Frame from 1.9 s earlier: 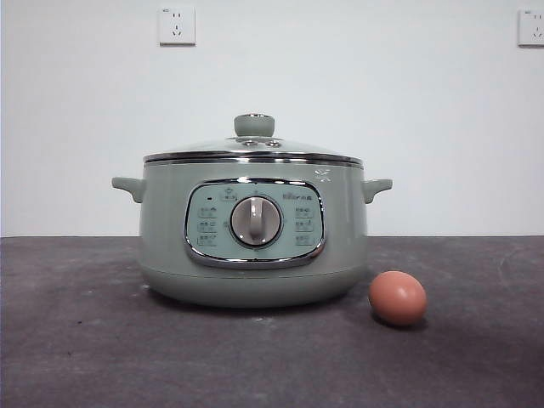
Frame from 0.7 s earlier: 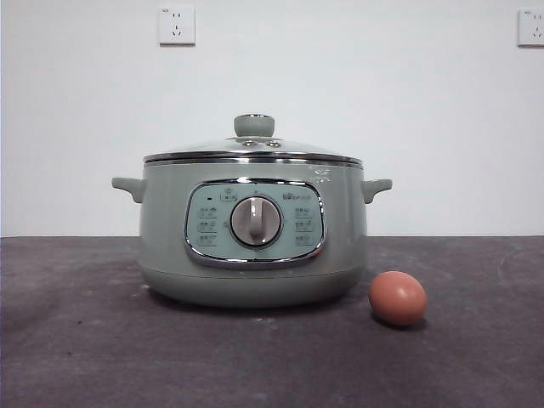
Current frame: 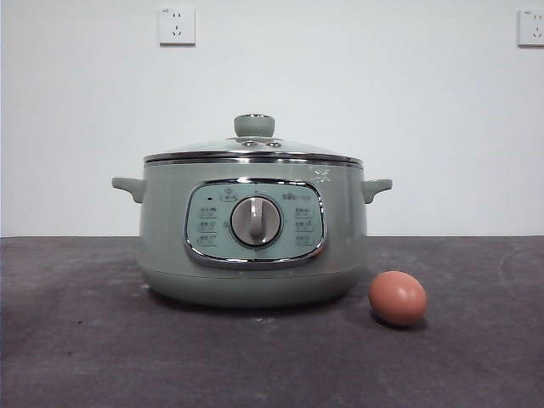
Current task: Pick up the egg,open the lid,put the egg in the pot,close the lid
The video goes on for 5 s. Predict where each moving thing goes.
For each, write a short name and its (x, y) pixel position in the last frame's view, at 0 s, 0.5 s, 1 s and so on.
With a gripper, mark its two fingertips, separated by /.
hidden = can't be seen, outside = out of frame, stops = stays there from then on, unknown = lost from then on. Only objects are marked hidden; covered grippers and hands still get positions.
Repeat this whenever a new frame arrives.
brown egg: (398, 298) (398, 298) (398, 298) (398, 298) (398, 298) (398, 298) (432, 201) hidden hidden hidden hidden
left gripper: outside outside outside outside outside outside outside (162, 44)/(216, 2) (216, 117)/(271, 94) (231, 128)/(273, 116) (237, 132)/(273, 125)
right gripper: outside outside (473, 86)/(542, 102) (388, 223)/(476, 238) (359, 278)/(443, 288) (365, 295)/(427, 295) (404, 200)/(459, 197) outside outside outside outside

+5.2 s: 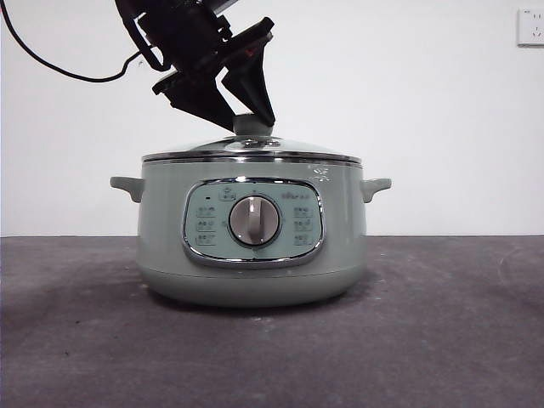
brown egg: hidden (448, 2) (312, 106) hidden hidden hidden hidden hidden hidden hidden hidden
glass pot lid with knob: (253, 145) (199, 34) hidden hidden hidden (165, 24) (201, 66) (246, 122) (251, 136) (255, 144) (253, 145)
left gripper: (236, 132)/(273, 125) outside outside outside outside outside outside (231, 97)/(271, 94) (236, 117)/(274, 112) (239, 130)/(276, 125) (236, 129)/(274, 124)
right gripper: outside outside (244, 139)/(280, 143) (239, 186)/(276, 190) (253, 129)/(305, 136) outside outside outside outside outside outside

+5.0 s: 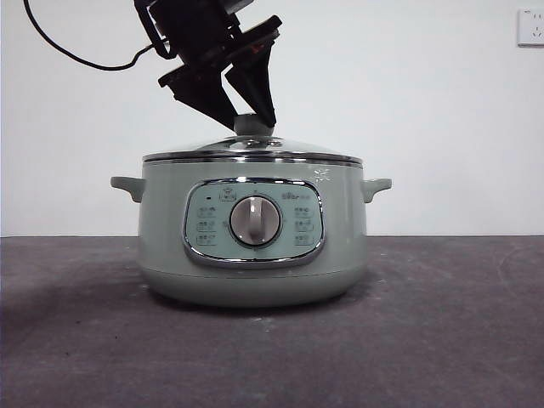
left gripper: (236, 130)/(274, 125) (216, 114)/(274, 97) (173, 14)/(228, 0) outside outside outside outside outside outside outside outside

